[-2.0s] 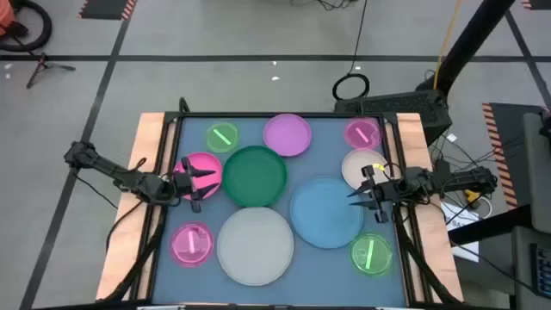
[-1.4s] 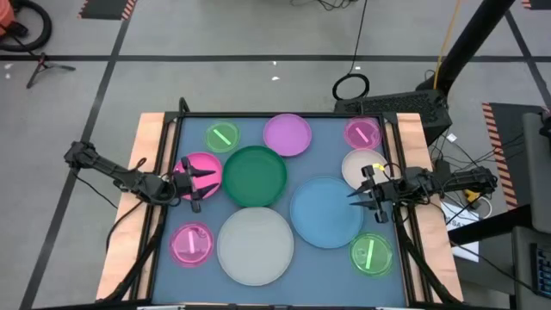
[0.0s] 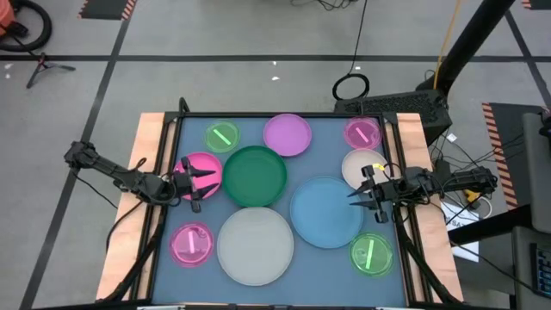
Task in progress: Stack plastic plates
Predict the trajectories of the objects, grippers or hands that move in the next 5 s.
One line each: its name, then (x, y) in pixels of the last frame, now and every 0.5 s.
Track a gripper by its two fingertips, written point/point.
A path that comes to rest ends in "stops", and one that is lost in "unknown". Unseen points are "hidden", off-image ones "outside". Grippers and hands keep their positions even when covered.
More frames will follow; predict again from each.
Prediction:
robot's left gripper: (216, 173)/(219, 185) (216, 173)/(219, 184) (216, 173)/(217, 182) (215, 172)/(216, 179) (212, 158)/(214, 166) (210, 153)/(211, 161) (230, 164)/(235, 174) (247, 195)/(250, 208) (245, 230)/(245, 242) (245, 248)/(244, 261) (243, 260)/(242, 273)
robot's right gripper: (349, 206)/(347, 199) (351, 204)/(348, 199) (352, 203)/(349, 198) (360, 191)/(357, 185) (358, 178)/(356, 172) (352, 174)/(350, 167) (355, 170)/(354, 162) stops

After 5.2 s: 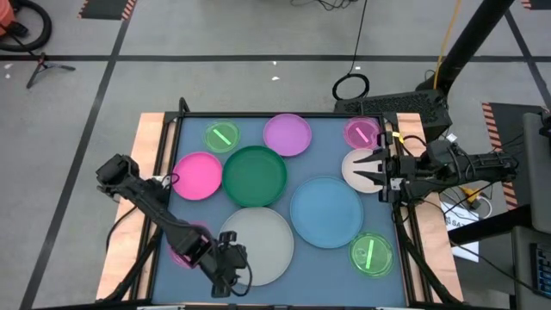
large grey plate: (255, 246) (255, 246) (255, 246) (255, 246) (255, 246) (255, 246) (255, 246) (255, 246) (253, 244) (262, 239) (288, 220)
robot's left gripper: (242, 264)/(240, 278) (245, 272)/(243, 286) (248, 286)/(247, 300) (249, 281)/(248, 294) (251, 277)/(251, 291) (251, 281)/(251, 294) (249, 282)/(249, 296) (249, 280)/(249, 291) (248, 281)/(248, 282) (257, 279)/(257, 280) (278, 257)/(278, 257)
robot's right gripper: (353, 171)/(353, 163) (353, 171)/(353, 163) (352, 173)/(351, 165) (350, 176)/(348, 169) (342, 180)/(341, 174) (337, 183)/(336, 177) stops

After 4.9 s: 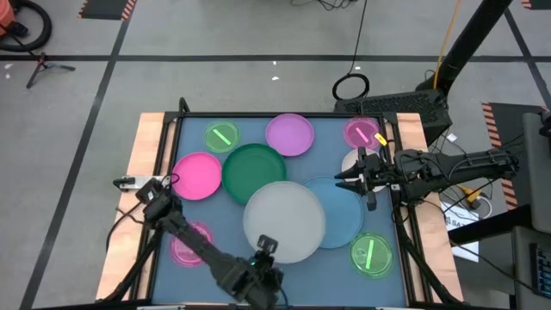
large grey plate: (284, 222) (305, 209) (317, 206) (319, 208) (324, 211) stops
robot's left gripper: (274, 258)/(273, 259) (292, 241)/(292, 241) (306, 233)/(305, 234) (309, 235)/(308, 236) (310, 231)/(307, 240) (282, 216)/(279, 225) (271, 200)/(269, 208) (262, 193)/(260, 200) (256, 200)/(256, 208) (261, 198)/(262, 210) (260, 196)/(261, 209)
robot's right gripper: (336, 184)/(335, 178) (338, 183)/(337, 177) (341, 188)/(340, 182) (342, 188)/(340, 182) (342, 188)/(340, 182) (341, 190)/(340, 183) (337, 192)/(336, 186) (335, 197)/(334, 191) (334, 191)/(332, 184) (339, 188)/(337, 182) (342, 187)/(340, 181)

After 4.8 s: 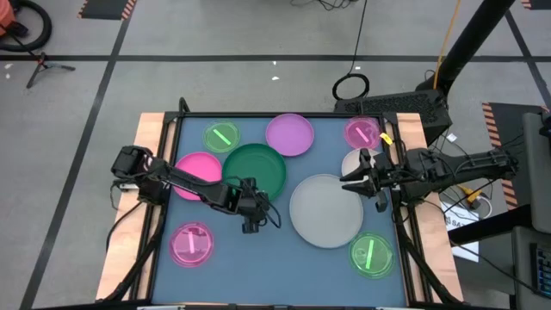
dark green plate: (254, 174) (255, 176) (256, 177) (275, 180) (299, 196) (309, 201) (313, 202) (316, 203) (319, 204) (330, 209) (331, 210)
robot's left gripper: (261, 198)/(262, 212) (260, 196)/(261, 203) (261, 207)/(261, 207) (274, 211)/(274, 212) (296, 228)/(296, 228) (299, 232)/(298, 233) (299, 231)/(298, 233) (298, 223)/(297, 226) (281, 199)/(281, 201) (285, 195)/(285, 198) (267, 183)/(267, 185)

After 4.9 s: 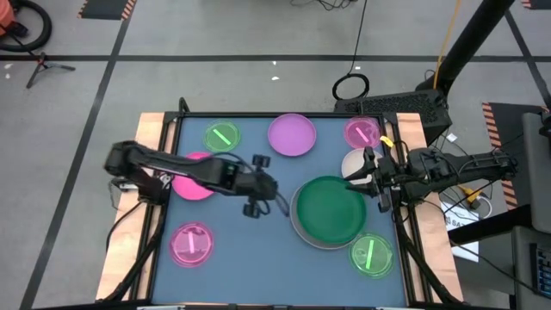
purple plate: (292, 134) (292, 134) (292, 134) (292, 134) (292, 134) (292, 134) (292, 134) (298, 141) (310, 161) (319, 179) (325, 193)
robot's left gripper: (273, 184)/(272, 187) (251, 178)/(251, 181) (242, 168)/(242, 171) (236, 172)/(236, 174) stops
robot's right gripper: (346, 187)/(344, 180) (343, 188)/(342, 181) (328, 145)/(330, 142) (313, 119)/(313, 119) (311, 117)/(311, 117) (312, 127)/(317, 125) (310, 134)/(315, 132) (308, 132)/(308, 131) (311, 125)/(311, 125) (331, 169)/(331, 169) (339, 186)/(339, 185)

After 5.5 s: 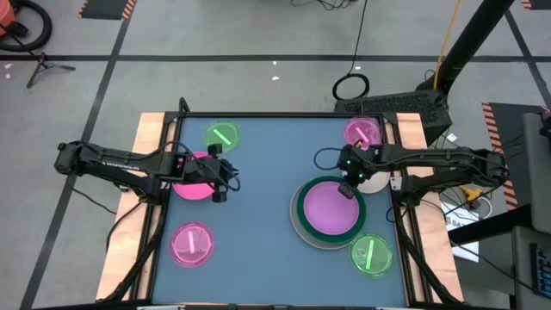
bright pink plate: (197, 176) (197, 176) (197, 176) (197, 176) (197, 176) (197, 176) (197, 176) (204, 172) (273, 169) (288, 180) (304, 191)
robot's left gripper: (238, 170)/(239, 173) (233, 176)/(234, 179) (217, 177)/(219, 178) (219, 186)/(221, 187) (219, 185)/(220, 185) (217, 181)/(222, 184) (216, 182)/(222, 186) (222, 184)/(223, 185) (272, 194)/(272, 195) (295, 210)/(295, 211) (302, 220)/(302, 221)
robot's right gripper: (341, 184)/(343, 181) (341, 179)/(343, 175) (337, 170)/(340, 165) (335, 167)/(337, 161) (335, 167)/(337, 161) (335, 167)/(337, 161) (335, 167)/(337, 161) (335, 167)/(337, 161) (335, 167)/(337, 161) (335, 166)/(337, 160) (340, 159)/(341, 153)

